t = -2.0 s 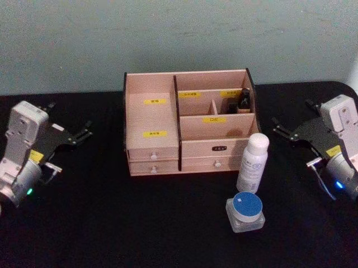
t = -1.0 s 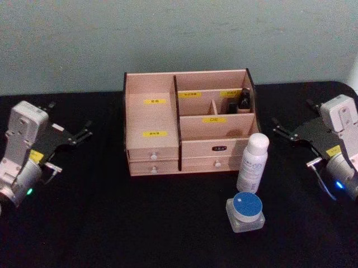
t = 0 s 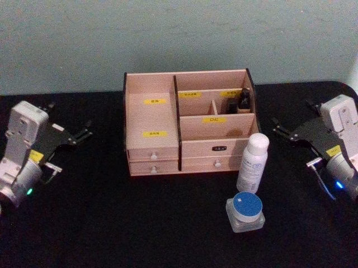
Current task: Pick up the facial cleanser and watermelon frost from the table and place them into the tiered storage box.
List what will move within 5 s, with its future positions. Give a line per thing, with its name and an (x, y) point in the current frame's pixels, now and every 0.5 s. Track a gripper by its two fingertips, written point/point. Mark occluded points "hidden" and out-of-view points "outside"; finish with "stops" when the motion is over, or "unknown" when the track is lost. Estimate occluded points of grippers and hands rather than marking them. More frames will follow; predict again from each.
white spray bottle: (252, 164) (252, 164) (252, 164) (252, 164) (252, 164) (252, 164) (252, 164) (252, 164) (252, 163) (250, 157) (246, 124)
robot's right gripper: (276, 120)/(308, 102) (282, 124)/(315, 105) (296, 160)/(329, 140) (273, 181)/(303, 160) (247, 174)/(276, 155) (240, 168)/(269, 151) (238, 168)/(267, 151) (242, 165)/(263, 153) (244, 163)/(261, 154) (240, 160)/(258, 149) (237, 120)/(256, 107)

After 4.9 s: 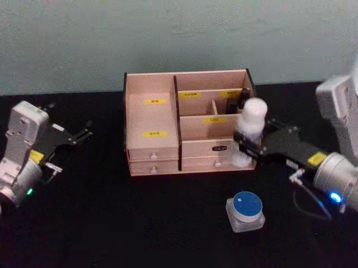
white spray bottle: (248, 133) (237, 88) (218, 79) (212, 81) (208, 80) (204, 82) (203, 89) (203, 98) stops
robot's right gripper: (238, 132)/(256, 119) (225, 88)/(243, 75) (207, 80)/(224, 69) (202, 81)/(219, 70) (199, 79)/(215, 68) (194, 81)/(210, 70) (192, 91)/(208, 81) (194, 101)/(210, 91) (195, 103)/(210, 93) (190, 106)/(216, 90) (190, 106)/(216, 90)

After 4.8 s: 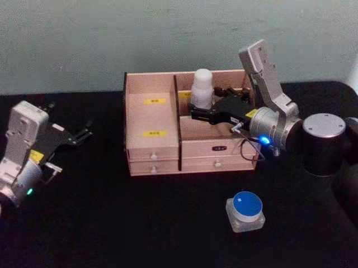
robot's right gripper: (190, 106)/(216, 90) (192, 97)/(218, 79) (207, 128)/(231, 102) (223, 197)/(241, 166) (231, 216)/(249, 186) (234, 216)/(252, 185) (236, 219)/(255, 189) (237, 223)/(255, 193) (237, 222)/(255, 193) (238, 218)/(252, 196) (238, 218)/(252, 196)

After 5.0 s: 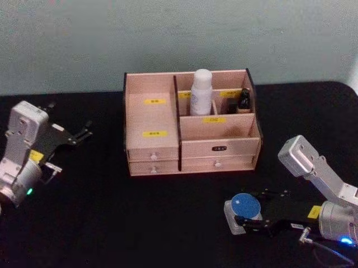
clear jar with blue lid: (243, 214) (226, 178) (206, 142) (178, 110) (161, 97) (159, 103) (156, 109) stops
robot's right gripper: (238, 218)/(252, 196) (232, 198)/(246, 175) (200, 143)/(215, 120) (169, 111)/(184, 91) (152, 97)/(167, 79) (150, 106)/(164, 90) (149, 111)/(163, 94) (149, 111)/(164, 93) (148, 114)/(167, 91) (142, 102)/(162, 78) (164, 61)/(191, 33)

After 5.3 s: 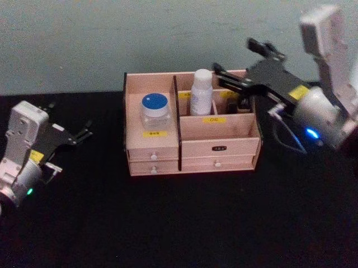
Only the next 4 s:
robot's right gripper: (221, 68)/(256, 45) (281, 111)/(320, 98) (279, 131)/(315, 120) (275, 134)/(309, 123) stops

